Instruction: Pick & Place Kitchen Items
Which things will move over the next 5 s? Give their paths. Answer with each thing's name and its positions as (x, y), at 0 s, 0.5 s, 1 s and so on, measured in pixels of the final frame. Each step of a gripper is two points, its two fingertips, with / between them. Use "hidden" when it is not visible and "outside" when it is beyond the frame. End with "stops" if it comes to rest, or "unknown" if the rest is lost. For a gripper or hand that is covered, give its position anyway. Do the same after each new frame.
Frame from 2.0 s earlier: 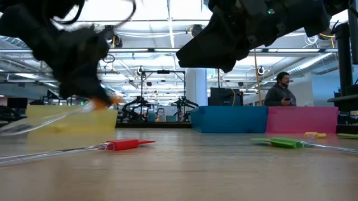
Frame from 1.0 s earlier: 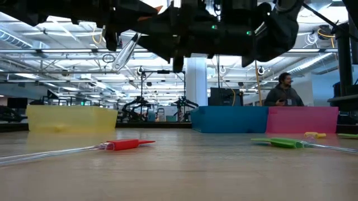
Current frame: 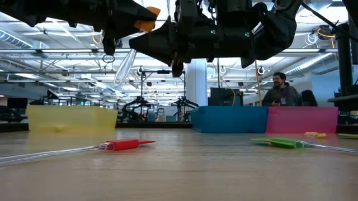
orange spatula with clear handle: (136, 44) (167, 45) (233, 59) (266, 78) (272, 103) hidden hidden hidden hidden hidden hidden
robot's left gripper: (156, 24)/(157, 17) (153, 38)/(155, 26) (152, 42)/(154, 31) (152, 42)/(154, 31) (152, 41)/(154, 31) (152, 41)/(154, 31) (152, 41)/(154, 31) (152, 41)/(154, 31) (152, 41)/(154, 31) (152, 42)/(154, 31) (154, 44)/(157, 34)
robot's right gripper: (133, 44)/(133, 44) (164, 52)/(164, 52) (234, 63)/(234, 63) (265, 75)/(265, 75) (277, 95)/(278, 95) (271, 95)/(277, 94) (254, 85)/(259, 86) (252, 82)/(256, 85) (273, 68)/(271, 76) (297, 74)/(292, 81) (357, 118)/(349, 119)

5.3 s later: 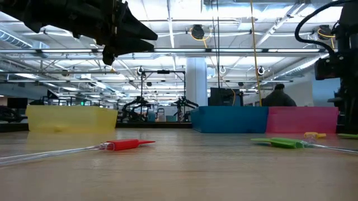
green spatula with clear handle: (354, 136) (354, 136) (354, 136) (351, 130) (333, 107) (290, 78) (281, 69) (283, 94) hidden hidden hidden
robot's right gripper: (355, 123)/(351, 123) (349, 130)/(347, 130) (350, 131)/(348, 131) (349, 130)/(348, 130) (300, 98)/(300, 99) (260, 52)/(260, 53) (269, 46)/(270, 45) (267, 75)/(268, 75) (275, 108)/(275, 108) (274, 111)/(278, 111) (273, 111)/(279, 111)

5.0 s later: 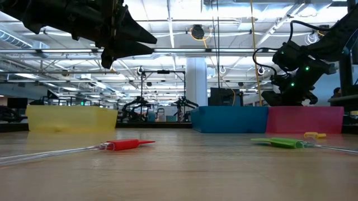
robot's left gripper: (154, 50)/(157, 41) (154, 50)/(157, 41) (154, 50)/(157, 41) (154, 50)/(157, 41) (154, 50)/(157, 41) (155, 46)/(159, 36) (162, 37)/(164, 25) outside (172, 74)/(182, 59) (133, 116)/(144, 111) (128, 144)/(139, 148)
robot's right gripper: (273, 111)/(279, 111) (274, 114)/(279, 113) (274, 114)/(279, 114) (272, 114)/(280, 113) (242, 90)/(247, 93) (246, 34)/(241, 46) (261, 57)/(253, 67) (258, 63)/(251, 72) (258, 61)/(250, 68) (257, 59)/(248, 64) (257, 58)/(248, 64)

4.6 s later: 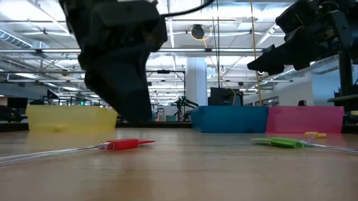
red spatula with clear handle: (83, 150) (83, 150) (83, 150) (79, 148) (76, 147) (72, 144) (77, 136) (111, 115) (163, 74) (199, 37) (207, 28)
robot's left gripper: (135, 124)/(147, 120) (127, 142)/(138, 144) (129, 133)/(142, 133) (127, 141)/(141, 144) (117, 143)/(130, 147) (118, 146)/(124, 148) (145, 141)/(146, 141) (174, 123)/(175, 123) (234, 5)/(234, 5) outside outside
robot's right gripper: (257, 59)/(248, 64) (257, 58)/(248, 63) (257, 57)/(248, 63) (257, 58)/(248, 64) (257, 57)/(248, 63) (254, 48)/(245, 55) (242, 38)/(239, 45) (247, 44)/(241, 52) (239, 45)/(234, 53) (227, 12)/(218, 24) (222, 6)/(218, 13)

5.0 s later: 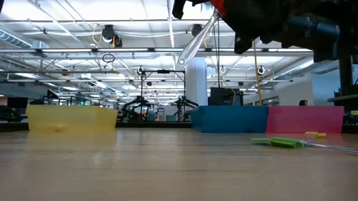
red spatula with clear handle: (207, 28) (206, 33) (213, 35) (235, 25) (250, 15) (251, 15) (251, 16) (252, 13) (252, 12) (251, 15) (249, 19)
robot's left gripper: outside outside (230, 8)/(238, 0) (225, 24)/(233, 17) (236, 39)/(244, 32) (235, 46)/(243, 40) (243, 39)/(244, 38) (244, 35)/(244, 35) (243, 37)/(243, 36) (243, 38)/(243, 37) (242, 41)/(242, 40)
robot's right gripper: (222, 6)/(218, 13) (217, 18)/(216, 20) (218, 21)/(218, 22) (251, 10)/(250, 11) (259, 3)/(258, 5) (258, 5)/(257, 7) (257, 3)/(256, 5) (254, 9)/(253, 10) (257, 1)/(253, 8) outside outside

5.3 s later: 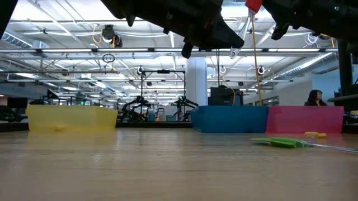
red spatula with clear handle: (248, 21) (247, 26) (245, 28) (249, 39) (253, 50) (262, 61) (273, 75) (273, 92) (271, 98) hidden hidden
robot's left gripper: (241, 42)/(241, 42) (240, 45)/(240, 45) (239, 44)/(241, 43) (239, 43)/(240, 42) (232, 53)/(233, 52) (226, 63)/(228, 63) (226, 63)/(228, 63) (231, 55)/(233, 54) stops
robot's right gripper: (254, 1)/(254, 2) (253, 10)/(253, 10) (253, 10)/(252, 12) (250, 20)/(250, 20) (258, 38)/(258, 38) (272, 36)/(272, 36) (274, 51)/(274, 51) (276, 81)/(276, 80) (273, 88)/(274, 88) (273, 90)/(275, 87) (266, 79)/(270, 76)

